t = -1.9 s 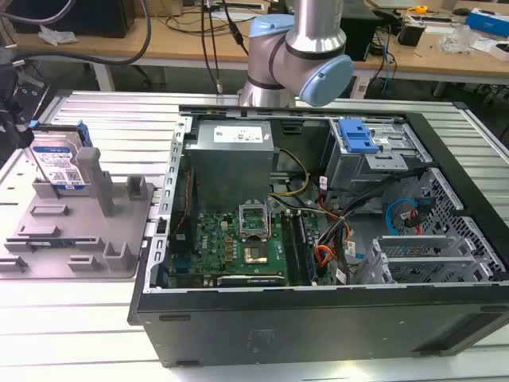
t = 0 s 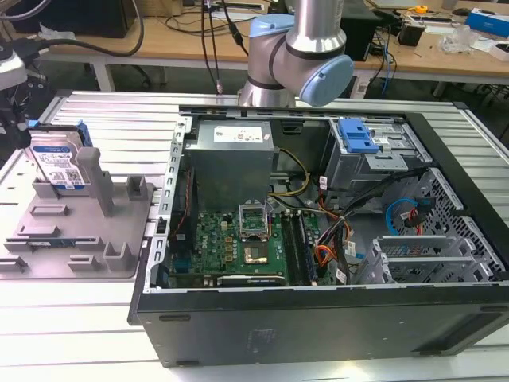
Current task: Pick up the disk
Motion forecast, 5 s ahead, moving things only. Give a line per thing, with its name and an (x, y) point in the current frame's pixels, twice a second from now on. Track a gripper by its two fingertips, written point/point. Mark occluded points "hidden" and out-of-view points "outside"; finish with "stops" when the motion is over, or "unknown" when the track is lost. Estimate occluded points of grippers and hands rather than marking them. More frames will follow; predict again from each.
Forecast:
robot gripper: (25, 147)/(0, 142) (28, 146)/(0, 146) (32, 144)/(0, 150) (38, 141)/(0, 154) (41, 139)/(0, 157) (40, 138)/(0, 159) (38, 138)/(0, 160) (37, 139)/(2, 161) (36, 139)/(5, 162) (35, 139)/(8, 162) (34, 140)/(10, 163)

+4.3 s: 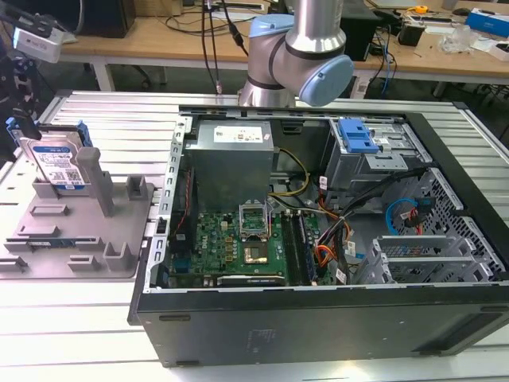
robot gripper: (35, 139)/(7, 162) (34, 140)/(9, 163) (33, 140)/(11, 163) (32, 141)/(13, 163) (31, 140)/(14, 162) (30, 137)/(13, 159) (29, 134)/(12, 156) (28, 129)/(13, 150) (29, 122)/(18, 141) (27, 117)/(17, 134) (25, 114)/(15, 129)

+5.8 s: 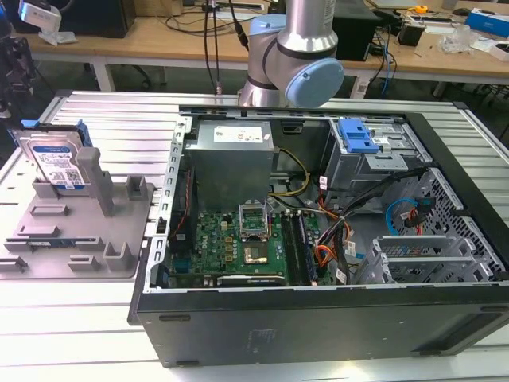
robot gripper: (23, 115)/(14, 130) (24, 117)/(15, 131) (25, 119)/(17, 134) (27, 121)/(18, 136) (28, 122)/(19, 137) (29, 123)/(20, 138) (30, 125)/(21, 139) (31, 126)/(22, 140) stops

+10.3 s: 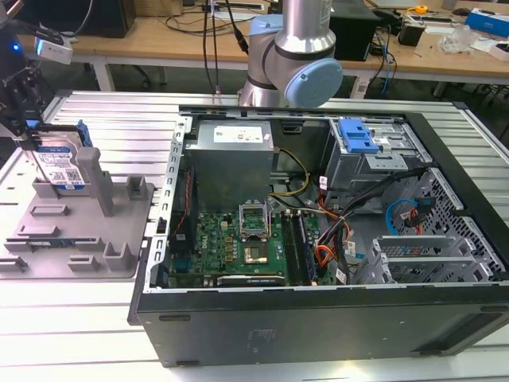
hard disk in blue caddy: (56, 158) (56, 158) (56, 158) (56, 158) (56, 158) (56, 158) (53, 153) (50, 146) (47, 140) (43, 133) (37, 119)
robot gripper: (37, 138)/(30, 150) (37, 141)/(33, 150) (37, 142)/(33, 150) (37, 142)/(33, 150) (37, 141)/(33, 149) (37, 141)/(33, 149) (34, 135)/(29, 143) (30, 128)/(25, 136) (26, 121)/(21, 128) (22, 112)/(17, 119) (14, 97)/(11, 103)

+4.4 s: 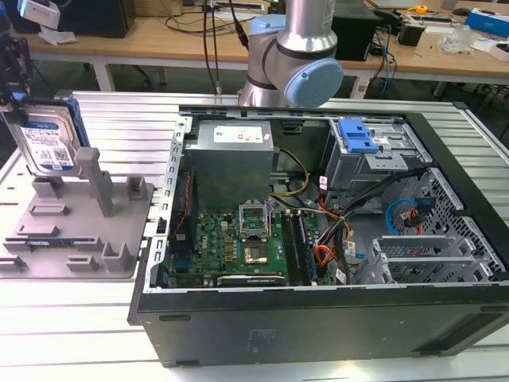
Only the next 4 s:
hard disk in blue caddy: (45, 135) (38, 122) (32, 109) (25, 95) (17, 76) (10, 56) (5, 46) stops
robot gripper: (23, 115)/(18, 123) (16, 100)/(12, 107) (9, 84)/(6, 91) (2, 68)/(0, 75) outside outside outside outside outside

